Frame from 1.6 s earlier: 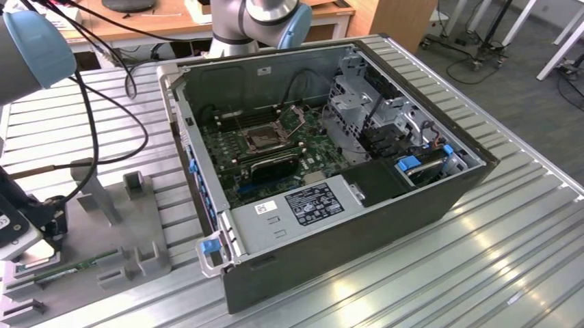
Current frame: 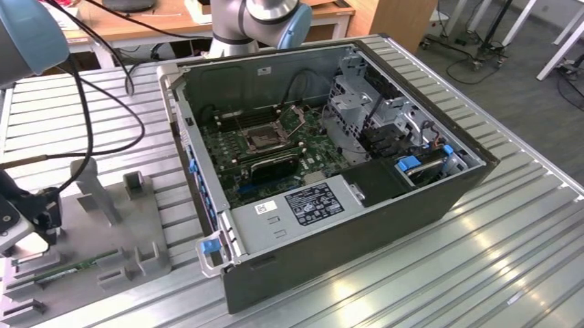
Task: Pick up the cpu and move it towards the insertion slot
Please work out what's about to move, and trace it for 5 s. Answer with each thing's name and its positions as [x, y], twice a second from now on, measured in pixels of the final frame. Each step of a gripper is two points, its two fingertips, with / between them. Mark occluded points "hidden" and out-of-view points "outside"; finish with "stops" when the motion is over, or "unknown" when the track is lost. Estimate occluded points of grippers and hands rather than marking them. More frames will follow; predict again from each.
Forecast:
square silver CPU: [29, 244] [26, 241] [22, 238] [18, 234] [14, 231] [8, 226] [5, 223] hidden hidden hidden hidden
gripper: [92, 218]/[65, 219] [90, 215]/[63, 216] [88, 212]/[60, 213] [85, 209]/[57, 209] [82, 204]/[54, 205] [79, 200]/[50, 200] [75, 194]/[45, 195] [71, 189]/[41, 189] [68, 183]/[36, 184] [64, 178]/[32, 178] [60, 172]/[27, 172]

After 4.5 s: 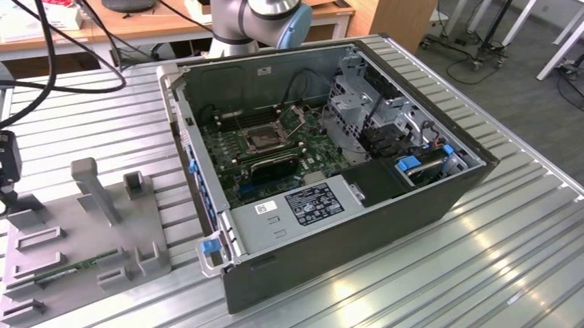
gripper: [64, 178]/[32, 178] [60, 172]/[27, 172] [56, 166]/[23, 166] [53, 162]/[19, 162] [50, 158]/[16, 158] [48, 155]/[13, 155] [46, 153]/[11, 152] [46, 152]/[11, 152] [48, 152]/[13, 152] [50, 152]/[16, 152] [53, 152]/[19, 152]

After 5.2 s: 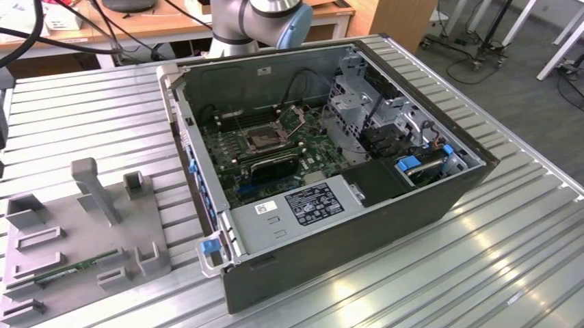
gripper: [55, 152]/[20, 152] [58, 152]/[24, 152] [58, 152]/[24, 152] [57, 151]/[23, 150] [57, 150]/[23, 150] [59, 150]/[25, 150] [63, 150]/[29, 150] [68, 150]/[33, 150] [72, 150]/[38, 150] [77, 150]/[43, 150] [81, 150]/[47, 150]

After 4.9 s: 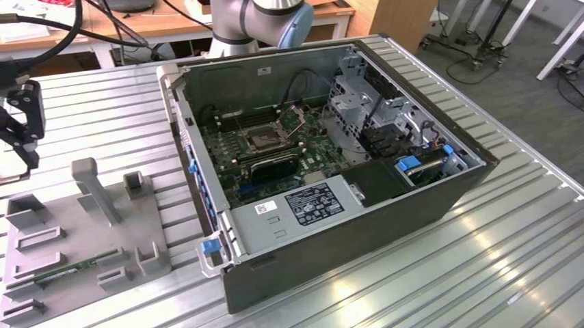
square silver CPU: [9, 170] [15, 169] [22, 168] [27, 167] [35, 165] [41, 163] [47, 161] [52, 160] [57, 158] [59, 158] [62, 157]
gripper: [80, 150]/[46, 150] [85, 150]/[51, 150] [90, 149]/[56, 149] [95, 149]/[61, 149] [99, 149]/[66, 149] [104, 149]/[71, 149] [109, 149]/[76, 149] [114, 149]/[81, 149] [118, 149]/[84, 149] [121, 149]/[88, 149] [123, 149]/[90, 149]

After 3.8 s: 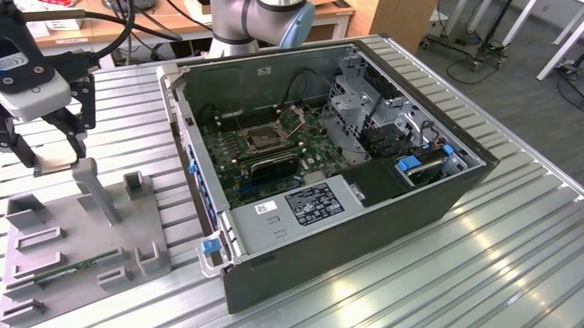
square silver CPU: [56, 159] [58, 158] [61, 157] [64, 156] [67, 156] [71, 154] [74, 153] [73, 152] stops
gripper: [116, 149]/[83, 149] [120, 149]/[86, 149] [122, 149]/[89, 149] [123, 149]/[90, 149] [124, 149]/[91, 149] [127, 149]/[94, 148] [131, 148]/[98, 148] [130, 148]/[97, 148] [130, 146]/[97, 146] stops

